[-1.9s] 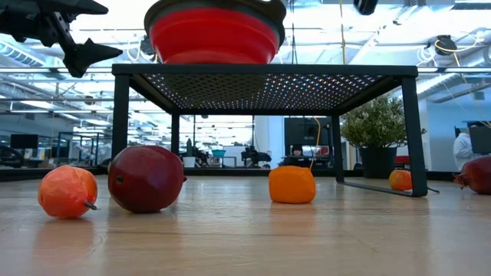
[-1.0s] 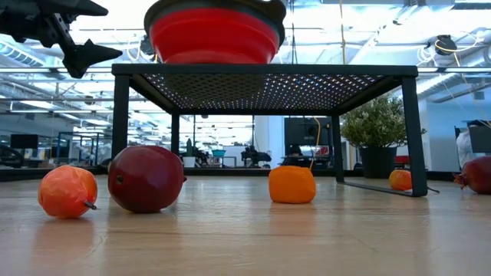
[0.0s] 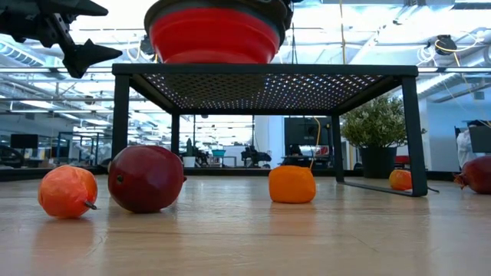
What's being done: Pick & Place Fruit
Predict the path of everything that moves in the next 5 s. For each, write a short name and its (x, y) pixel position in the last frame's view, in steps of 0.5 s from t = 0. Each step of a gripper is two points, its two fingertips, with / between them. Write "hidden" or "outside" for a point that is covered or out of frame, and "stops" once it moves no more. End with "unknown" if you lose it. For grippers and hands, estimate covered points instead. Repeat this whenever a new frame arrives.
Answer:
robot's left gripper: (122, 52)/(106, 13) (122, 53)/(106, 14) (122, 53)/(106, 14) (122, 50)/(107, 11) (123, 48)/(107, 8) (123, 47)/(107, 7) (127, 38)/(116, 1) (126, 48)/(126, 17) (123, 46)/(128, 19) (119, 49)/(128, 24) (127, 41)/(143, 28)
robot's right gripper: outside/(235, 8) outside/(239, 17) outside/(240, 18) outside/(245, 4) outside outside outside outside (385, 17)/(385, 17) (389, 52)/(389, 52) (386, 59)/(386, 59)

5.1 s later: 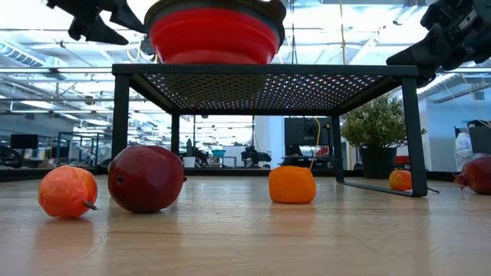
robot's left gripper: (130, 41)/(147, 30) (136, 62)/(155, 54) (131, 95)/(154, 86) (126, 122)/(153, 113) (112, 139)/(143, 133) (108, 151)/(139, 147) (104, 161)/(136, 159) (105, 166)/(137, 164) (104, 174)/(137, 173) (108, 174)/(137, 173) (115, 174)/(131, 173)

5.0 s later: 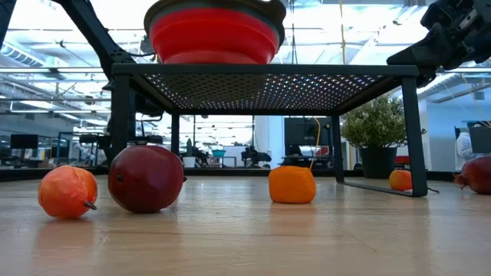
robot's left gripper: (115, 174)/(131, 173) (116, 169)/(132, 168) (123, 139)/(138, 136) (132, 108)/(146, 101) (166, 79)/(176, 67) (191, 48)/(198, 32) (204, 11)/outside outside (226, 0)/outside (247, 15)/outside (249, 31)/(257, 13)

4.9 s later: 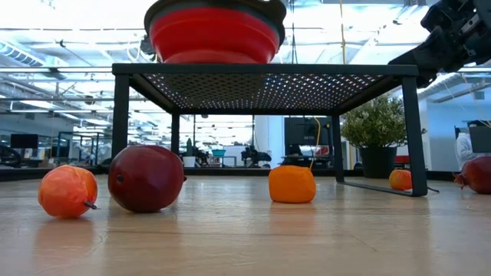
robot's left gripper: (249, 30)/(259, 11) (247, 32)/(250, 18) (256, 44)/(259, 32) (257, 43)/(260, 30) (261, 45)/(265, 31) (262, 49)/(267, 36) (259, 52)/(264, 39) (258, 54)/(265, 36) (236, 7)/outside outside outside

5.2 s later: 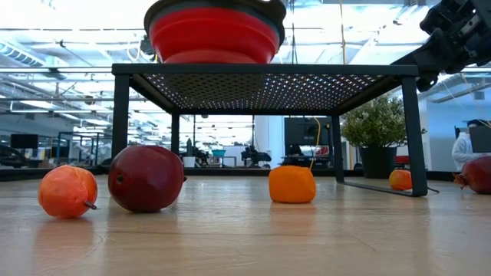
dark red mango: (146, 179) (146, 179) (146, 179) (146, 179) (146, 179) (146, 179) (146, 179) (146, 179) (148, 179) (157, 179) (167, 179)
robot's left gripper: outside outside (56, 13)/outside (23, 4)/outside (58, 30)/outside (114, 93)/(208, 54) (123, 135)/(202, 109) (129, 135)/(202, 111) (129, 135)/(202, 112) (123, 182)/(201, 166) (129, 185)/(206, 169)

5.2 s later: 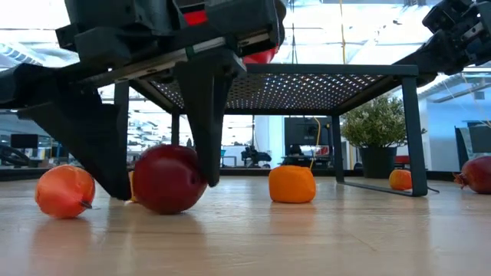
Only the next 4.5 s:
dark red mango: (170, 179) (169, 179) (169, 179) (173, 147) hidden hidden hidden hidden hidden hidden
robot's left gripper: (130, 198)/(209, 183) (139, 196)/(205, 184) (145, 194)/(198, 184) (149, 173)/(206, 155) outside outside outside outside outside outside

